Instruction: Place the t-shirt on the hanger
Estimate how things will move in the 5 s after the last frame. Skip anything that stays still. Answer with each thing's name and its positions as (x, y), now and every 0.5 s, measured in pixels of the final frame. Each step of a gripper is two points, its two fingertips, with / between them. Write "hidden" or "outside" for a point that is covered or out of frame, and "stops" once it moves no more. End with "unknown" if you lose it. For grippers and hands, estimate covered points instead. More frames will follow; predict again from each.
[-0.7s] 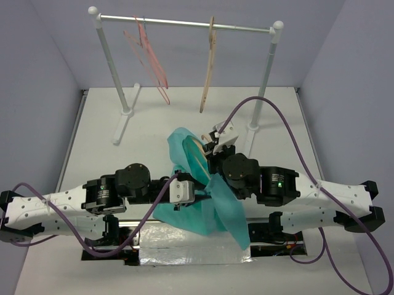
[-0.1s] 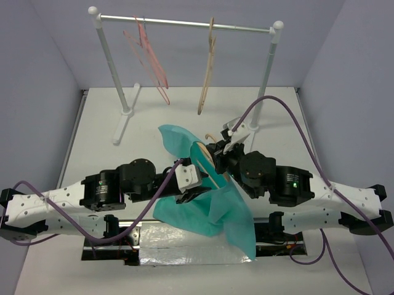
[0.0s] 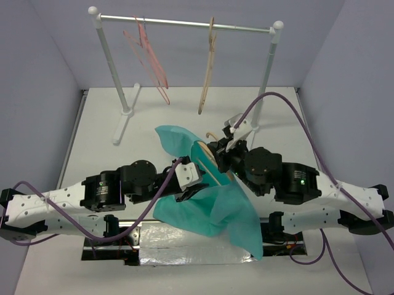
teal t-shirt: (209, 194) (226, 178) (241, 182) (241, 205) (234, 205) (228, 201) (221, 199) (215, 199) (217, 199) (225, 192) (231, 169)
beige hanger: (212, 163) (237, 147) (248, 154) (233, 188) (220, 192) (216, 191) (208, 192) (202, 194) (208, 189) (229, 169) (241, 133)
robot's left gripper: (204, 171)/(209, 184) (189, 164)/(196, 176) (194, 168)/(201, 184) (177, 146)/(185, 172) (197, 168)/(200, 192) (203, 185)/(203, 190) (193, 187)/(193, 193) (188, 190)/(188, 196) (184, 166)/(189, 196) (159, 141)/(182, 161) (156, 146)/(182, 158)
robot's right gripper: (208, 142)/(208, 142) (245, 114)/(246, 114) (246, 125)/(246, 125) (220, 168)/(220, 167) (208, 175)/(208, 174) (206, 179)/(206, 178) (216, 187)/(223, 164) (218, 200)/(224, 179) (223, 192)/(225, 188) (241, 182)/(245, 179) (252, 136)/(257, 136)

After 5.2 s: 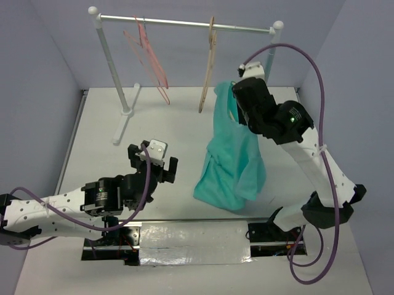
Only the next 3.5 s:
teal t-shirt: (233, 151) (234, 124) (236, 103) (235, 102) (237, 102) stops
beige hanger: (241, 109) (247, 81) (247, 60) (249, 60) (251, 62) stops
robot's left gripper: (149, 149)/(175, 157) (137, 154)/(163, 158) (137, 155)/(163, 159) stops
robot's right gripper: (244, 109)/(249, 108) (254, 83)/(259, 83) (253, 63)/(258, 62) (252, 63)/(256, 63) (249, 63)/(267, 62) (236, 92)/(263, 90) (209, 154)/(230, 147) (208, 166)/(225, 156)

